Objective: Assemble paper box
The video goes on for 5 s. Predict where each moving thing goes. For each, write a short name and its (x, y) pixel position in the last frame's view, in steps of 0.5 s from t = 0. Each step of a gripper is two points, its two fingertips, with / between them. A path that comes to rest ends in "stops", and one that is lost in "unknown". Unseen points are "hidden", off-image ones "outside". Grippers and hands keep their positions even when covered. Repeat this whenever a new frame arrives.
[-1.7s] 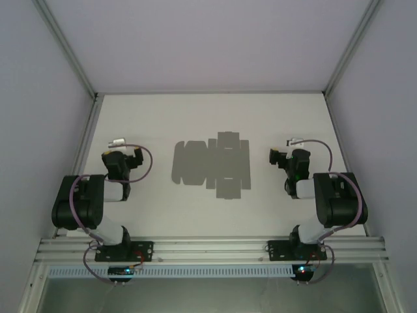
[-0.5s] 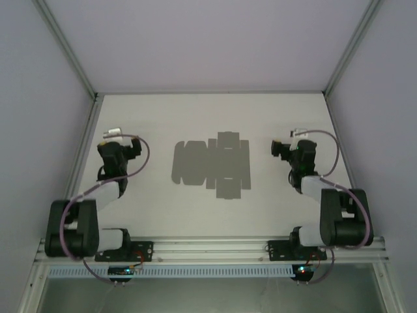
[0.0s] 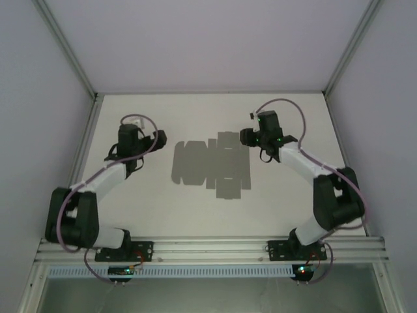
grey cardboard box blank: (214, 164) (214, 164) (214, 162) (214, 157) (214, 155) (213, 155) (216, 136) (218, 111) (216, 108) (214, 107) (215, 111)
robot's left gripper: (139, 138)/(159, 132) (164, 153)/(181, 147) (174, 160)/(188, 154) (182, 150)/(189, 144) (192, 143)/(196, 142) (190, 148)/(190, 148) (191, 126)/(191, 126) (191, 111)/(191, 112) (188, 110)/(188, 110) (185, 110)/(185, 110) (187, 113)/(187, 113)
robot's right gripper: (243, 133)/(252, 132) (241, 155)/(243, 155) (241, 155)/(242, 155) (242, 153)/(244, 153) (239, 153)/(241, 153) (238, 155)/(243, 156) (249, 136)/(267, 141) (252, 122)/(262, 123) (254, 117)/(256, 117) (253, 117)/(255, 117) (248, 120)/(249, 119)

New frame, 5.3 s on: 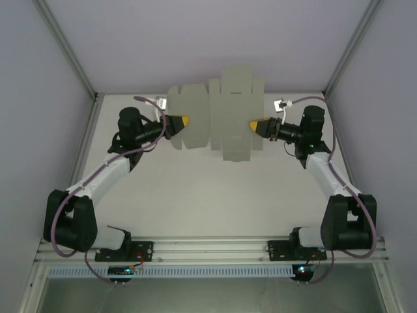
grey cardboard box blank: (217, 114) (213, 113) (213, 130) (213, 138) (214, 143) (215, 148) (216, 148) (215, 148) (213, 149) stops
robot's left gripper: (186, 115)/(186, 115) (183, 115)/(184, 115) (184, 130)/(187, 129) (169, 156)/(185, 151) (169, 118)/(187, 115) (185, 116)/(199, 112) (189, 107)/(204, 106) (198, 123)/(208, 120) (192, 120)/(203, 117) (192, 116)/(203, 114) (204, 122)/(211, 118)
robot's right gripper: (250, 123)/(252, 122) (250, 123)/(250, 123) (244, 125)/(245, 124) (242, 136)/(242, 136) (230, 124)/(230, 124) (227, 121)/(227, 121) (227, 122)/(227, 121) (228, 121)/(228, 121) (227, 125)/(227, 125) stops

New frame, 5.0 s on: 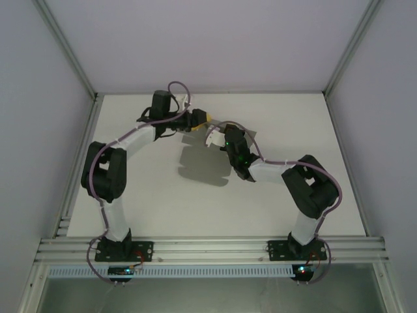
grey cardboard box blank: (211, 149) (209, 150) (218, 152) (217, 153) (215, 153) (212, 154) (210, 156) (208, 158) (208, 158) (209, 158) (211, 157)
robot's left gripper: (205, 121)/(211, 117) (206, 123)/(212, 120) (166, 131)/(181, 127) (169, 142)/(183, 141) (172, 141)/(186, 141) (181, 136)/(192, 138) (195, 138)/(201, 140) (186, 137)/(194, 140) (178, 140)/(187, 142) (194, 147)/(199, 149) (199, 146)/(200, 146)
robot's right gripper: (227, 124)/(227, 124) (227, 125)/(227, 125) (237, 127)/(237, 127) (238, 130)/(238, 130) (239, 132)/(239, 132) (241, 131)/(241, 131) (232, 134)/(232, 134) stops

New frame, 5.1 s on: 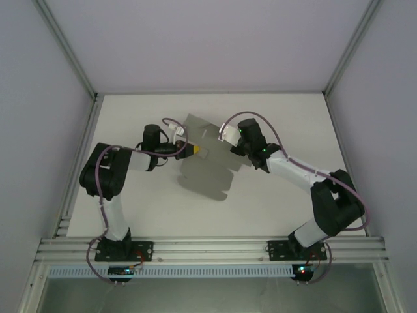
grey cardboard box blank: (211, 156) (211, 160) (214, 159) (217, 159) (218, 158) (219, 158) (220, 158) (219, 160) stops
robot's left gripper: (200, 145)/(200, 145) (196, 147)/(196, 147) (196, 150)/(196, 150) (178, 148)/(189, 143) (172, 124)/(188, 132) (184, 135)/(191, 141) (189, 137)/(191, 139) (191, 138)/(194, 140) (188, 141)/(193, 145) (186, 143)/(191, 147) (192, 145)/(192, 145)
robot's right gripper: (233, 134)/(233, 134) (225, 142)/(225, 142) (221, 149)/(221, 149) (230, 141)/(230, 141) (227, 137)/(227, 137) stops

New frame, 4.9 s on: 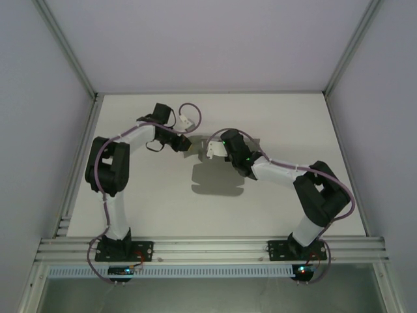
grey cardboard box blank: (220, 162) (223, 161) (225, 162) (221, 162) (218, 155) (219, 151) (218, 151) (217, 152) (216, 151) stops
robot's left gripper: (190, 145)/(191, 145) (205, 146)/(206, 147) (208, 149)/(209, 149) (189, 146)/(206, 153) (147, 129)/(168, 127) (170, 137)/(186, 138) (186, 145)/(198, 150) (193, 141)/(204, 146) (198, 139)/(206, 143) (201, 137)/(203, 138) (196, 134)/(205, 137)
robot's right gripper: (228, 138)/(228, 137) (231, 137)/(231, 137) (233, 139)/(234, 139) (231, 140)/(231, 140) (224, 132)/(224, 132) stops

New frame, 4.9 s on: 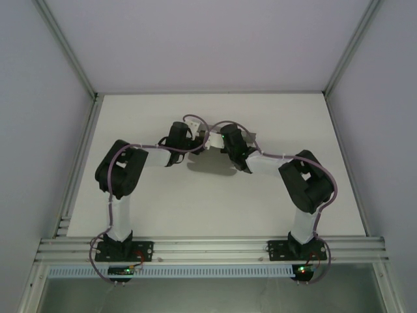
grey cardboard box blank: (217, 148) (216, 148) (215, 150) (212, 152) (210, 155) (210, 155) (211, 152) (211, 151) (210, 151) (208, 148) (208, 147)
robot's right gripper: (224, 131)/(224, 131) (222, 129)/(222, 129) (222, 128)/(222, 128) (218, 134)/(218, 134) (218, 137)/(219, 136) (219, 135)/(219, 135) (221, 134)/(221, 134) (219, 140)/(234, 124) (232, 143)/(245, 137) (231, 142)/(232, 141) (230, 141)/(230, 141)

